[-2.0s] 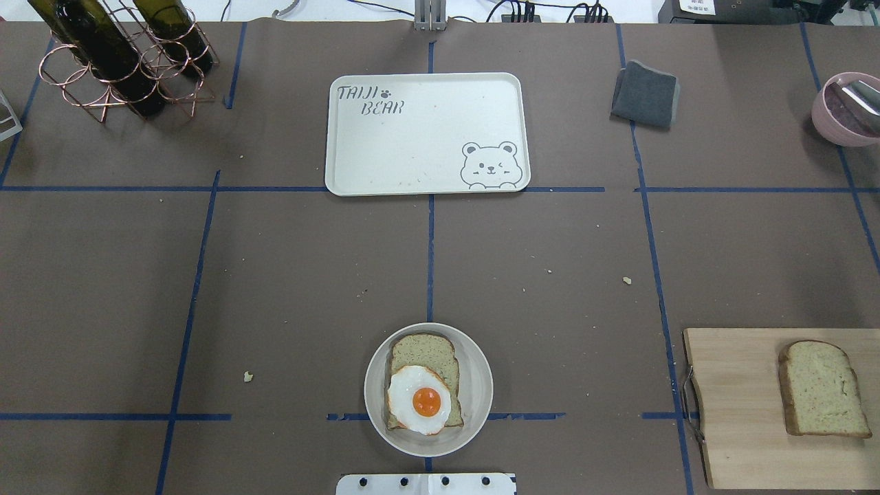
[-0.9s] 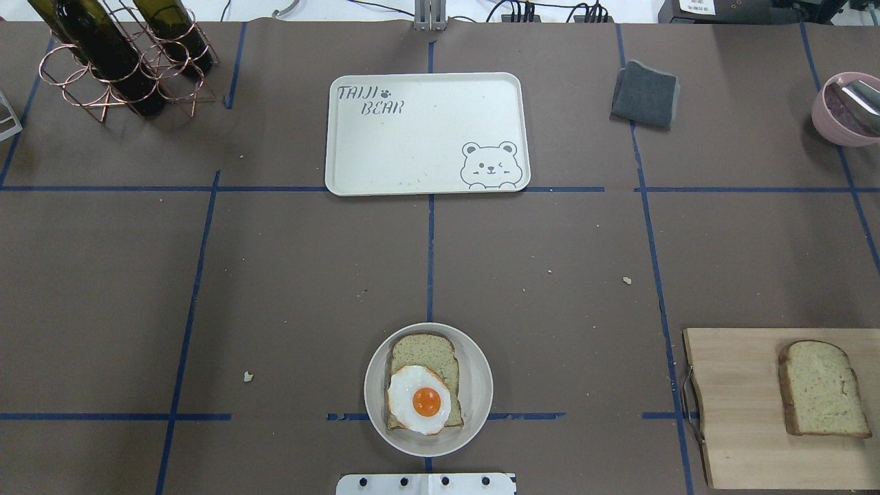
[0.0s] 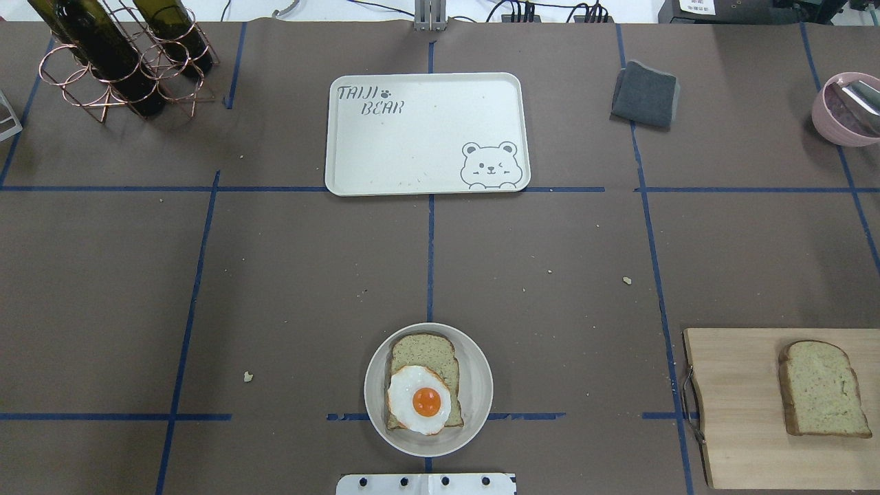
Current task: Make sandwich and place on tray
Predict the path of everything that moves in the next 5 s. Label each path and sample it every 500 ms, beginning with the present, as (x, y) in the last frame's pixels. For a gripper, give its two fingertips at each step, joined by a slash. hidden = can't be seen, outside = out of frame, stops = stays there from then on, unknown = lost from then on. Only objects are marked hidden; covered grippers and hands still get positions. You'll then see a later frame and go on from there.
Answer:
plain bread slice: (824, 389) (824, 389) (824, 389) (824, 389) (823, 391) (819, 396) (798, 400) (716, 375) (603, 344) (524, 351) (458, 374)
robot's right gripper: outside (857, 370)/outside (850, 384)/(878, 378) (842, 390)/(867, 383) (842, 391)/(855, 388) (845, 391)/(848, 390) (827, 392)/(829, 391) (747, 360)/(748, 359) (591, 327)/(593, 327) (469, 366)/(472, 366) (447, 378)/(450, 378)

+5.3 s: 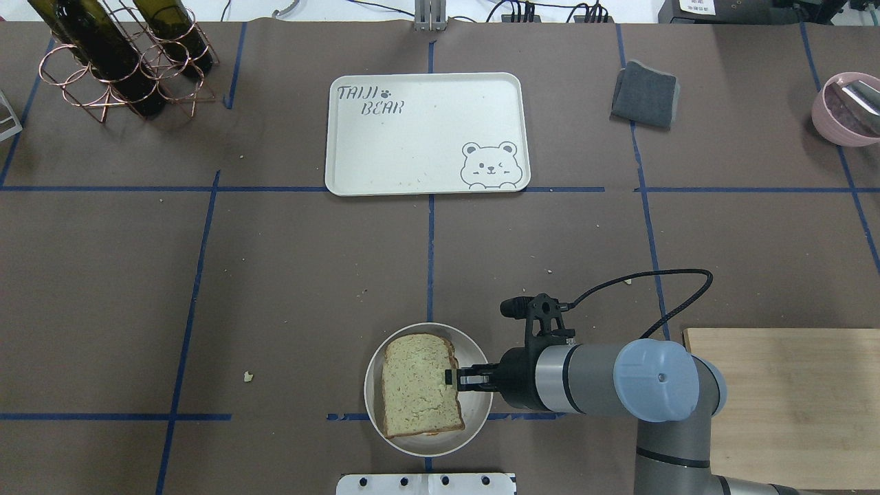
robot's left gripper: outside outside outside outside outside (117, 190)/(153, 209) (253, 294)/(301, 297) (331, 354)/(367, 349) (354, 382)/(379, 379) (364, 392)/(383, 390) (374, 392)/(376, 392)
robot's right gripper: (450, 375)/(454, 374) (452, 344)/(491, 344) (518, 276)/(571, 278) (674, 223)/(724, 208) outside outside outside outside stops

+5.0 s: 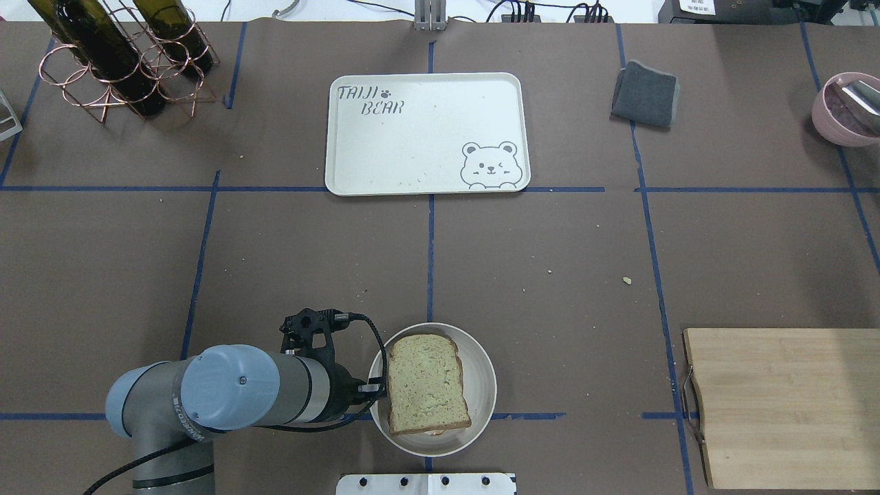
plain bread slice: (426, 385) (434, 323) (441, 261) (433, 183) (425, 125) stops
round white plate: (432, 389) (438, 327) (444, 265) (433, 187) (424, 132) stops
bread slice: (428, 381) (435, 322) (443, 264) (432, 187) (424, 133) stops
fried egg: (424, 399) (430, 339) (436, 279) (426, 200) (419, 142) stops
robot's left gripper: (374, 392)/(376, 392) (380, 355)/(381, 354) (384, 230)/(386, 230) (376, 138)/(378, 138) (374, 130)/(376, 130) (367, 123)/(381, 123) (300, 112)/(348, 114) (150, 159)/(201, 175) outside outside outside

